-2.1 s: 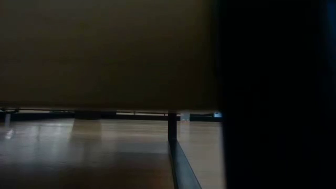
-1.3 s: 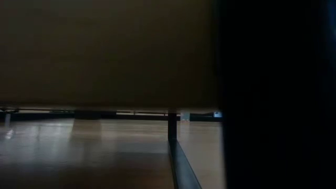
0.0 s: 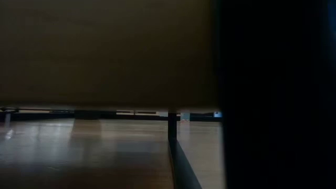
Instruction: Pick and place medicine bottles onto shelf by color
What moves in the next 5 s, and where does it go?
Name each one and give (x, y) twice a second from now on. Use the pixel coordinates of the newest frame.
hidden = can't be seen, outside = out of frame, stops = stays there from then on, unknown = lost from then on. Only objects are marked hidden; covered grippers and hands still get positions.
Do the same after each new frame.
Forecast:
white medicine bottle: (164, 103) (168, 104) (178, 112) (174, 115) (172, 115) (170, 115) (167, 115) stops

